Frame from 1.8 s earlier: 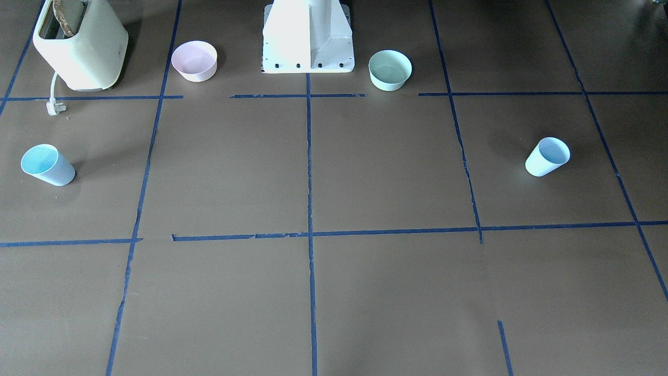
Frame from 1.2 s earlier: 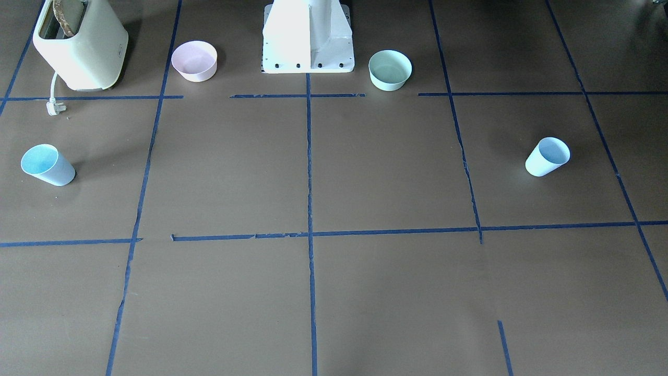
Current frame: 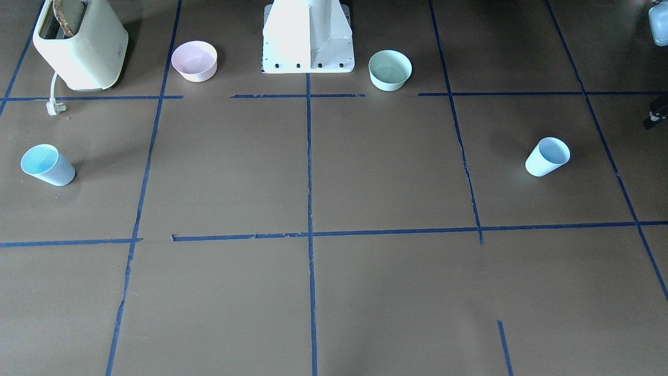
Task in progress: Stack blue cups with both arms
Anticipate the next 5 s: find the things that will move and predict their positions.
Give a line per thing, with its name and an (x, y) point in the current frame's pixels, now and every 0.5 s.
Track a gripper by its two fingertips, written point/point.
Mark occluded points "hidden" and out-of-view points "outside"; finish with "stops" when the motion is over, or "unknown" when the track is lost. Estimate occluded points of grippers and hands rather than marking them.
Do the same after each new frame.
light blue cup: (547, 157) (547, 157) (547, 157) (545, 157) (537, 157) (529, 157) (445, 158) (349, 163) (308, 167) stops
robot's left gripper: outside/(643, 127) (619, 151)/(585, 148) (590, 157)/(558, 155) (577, 156)/(547, 154) (550, 157)/(547, 157) (540, 158)/(539, 158) (468, 162)/(466, 162) (337, 165)/(336, 165) (319, 164)/(318, 164) (330, 163)/(311, 167) (367, 149)/(329, 152)

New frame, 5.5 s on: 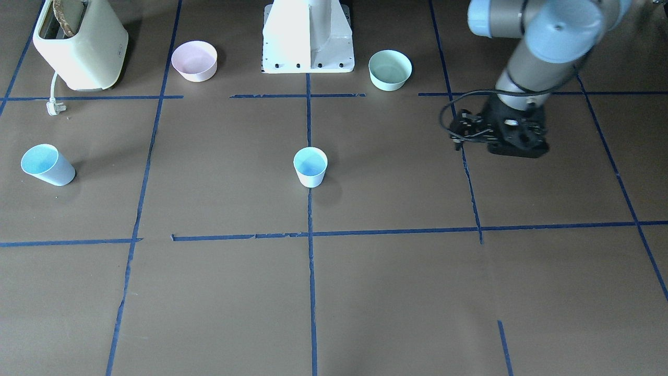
light blue cup: (48, 165) (48, 165) (48, 165) (48, 165) (48, 165) (48, 165) (58, 165) (71, 164) (84, 164) (138, 159) (211, 152)
robot's left gripper: (505, 152)/(464, 147) outside/(635, 147) outside outside stops
robot's right gripper: outside outside outside outside (22, 165)/outside (38, 164)/outside (42, 167)/(15, 171) (36, 170)/(35, 170) (56, 169)/(54, 169) (166, 162)/(164, 162) (278, 142)/(276, 141)

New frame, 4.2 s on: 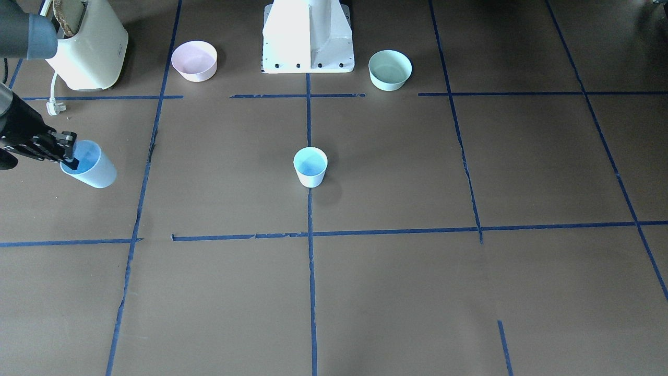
light blue cup: (89, 164) (162, 157) (234, 150) (307, 143) (310, 157) (310, 164) stops
robot's right gripper: (77, 170)/(76, 170) (210, 154)/(208, 153) (291, 140)/(290, 139) (298, 140)/(296, 140) (299, 147)/(297, 146) (311, 148)/(287, 144) (295, 159)/(255, 154) (164, 197)/(118, 201) outside outside outside

